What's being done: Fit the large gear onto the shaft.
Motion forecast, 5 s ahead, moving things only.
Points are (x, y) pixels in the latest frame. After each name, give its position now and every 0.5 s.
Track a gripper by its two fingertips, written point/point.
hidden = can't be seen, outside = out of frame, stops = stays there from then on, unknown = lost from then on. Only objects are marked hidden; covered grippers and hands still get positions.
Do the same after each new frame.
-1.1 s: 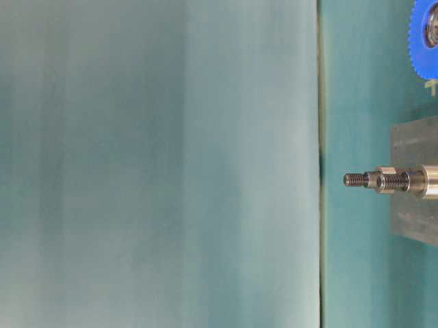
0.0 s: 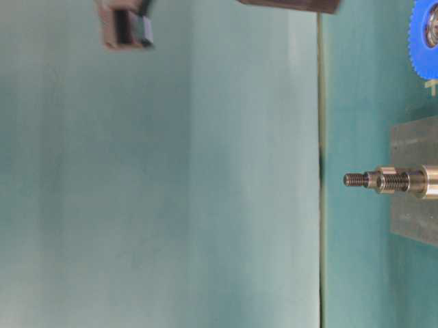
large blue gear: (437, 30) (437, 30) (437, 30) (437, 30) (437, 30) (424, 35) (371, 86) (327, 158) (345, 178) (348, 181) (360, 180)
right gripper: (338, 7)/(335, 1) (398, 22)/(397, 17) (430, 20)/(426, 16) (437, 27)/(432, 21) (437, 26)/(436, 20) (421, 30)/(420, 24) (363, 81)/(360, 75) (318, 156)/(315, 150) (337, 177)/(333, 169) (340, 179)/(336, 172) (345, 179)/(334, 164)
left gripper: outside (331, 326)/(323, 319) (343, 314)/(333, 303) (345, 314)/(335, 302) (344, 312)/(334, 301) (344, 310)/(333, 299) (346, 311)/(335, 299) (347, 312)/(336, 300) (349, 313)/(338, 302) (350, 314)/(339, 302) (355, 320)/(345, 308)

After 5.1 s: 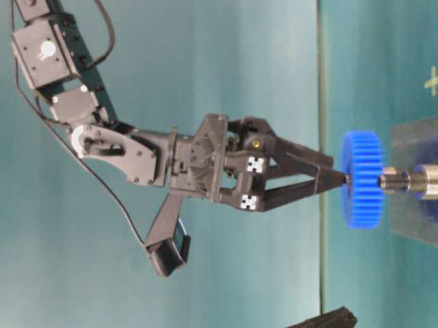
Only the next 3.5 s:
right gripper: (346, 179)/(333, 162) (354, 185)/(341, 169) (362, 190)/(349, 176) (356, 192)/(344, 177) (347, 193)/(335, 176) (356, 199)/(344, 184) (310, 150)/(305, 140) (272, 109)/(272, 103)
left gripper: (357, 321)/(346, 309) (356, 320)/(345, 308) (355, 319)/(344, 307) (354, 317)/(343, 305) (352, 315)/(342, 303) (352, 315)/(342, 303) (344, 311)/(333, 300) (337, 308)/(326, 298)

